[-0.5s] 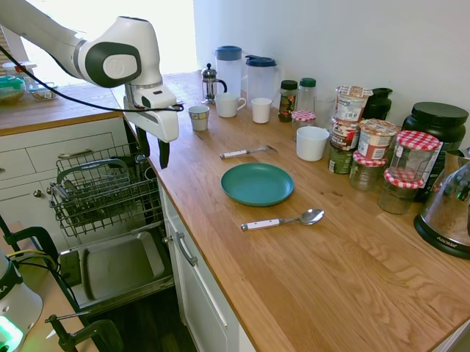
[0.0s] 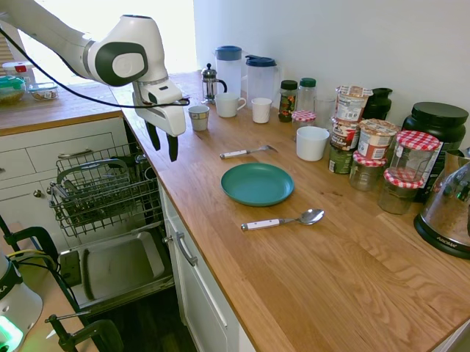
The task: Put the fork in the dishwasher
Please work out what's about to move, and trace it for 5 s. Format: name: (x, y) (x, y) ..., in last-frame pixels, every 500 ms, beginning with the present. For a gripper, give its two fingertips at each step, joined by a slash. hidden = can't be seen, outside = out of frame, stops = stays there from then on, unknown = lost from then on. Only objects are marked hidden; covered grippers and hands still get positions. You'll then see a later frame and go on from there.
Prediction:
white-handled fork: (248, 152) (248, 152) (248, 152) (248, 152) (248, 152) (247, 152) (243, 147) (239, 143) (227, 136) (186, 125) (133, 128)
gripper: (172, 160)/(157, 150) (200, 153)/(189, 142) (224, 157)/(216, 145) (233, 159)/(226, 148) (233, 159)/(226, 149) (234, 159)/(227, 148) (231, 156)/(228, 150) (231, 154)/(229, 152) (217, 138)/(216, 137) (161, 120)/(160, 119) (119, 125)/(117, 123)

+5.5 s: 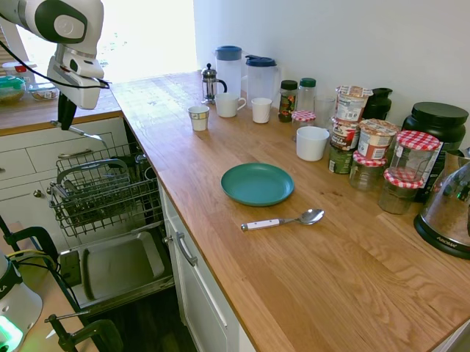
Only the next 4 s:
white-handled fork: (79, 133) (69, 154) (70, 164) (71, 173) (74, 181) (78, 187) stops
gripper: (68, 126)/(67, 125) (59, 147)/(58, 146) (67, 158)/(66, 157) (66, 163)/(64, 162) (68, 170)/(66, 169) (76, 179)/(74, 178) (77, 178)/(76, 177) (82, 178)/(76, 174) (86, 158)/(76, 151)

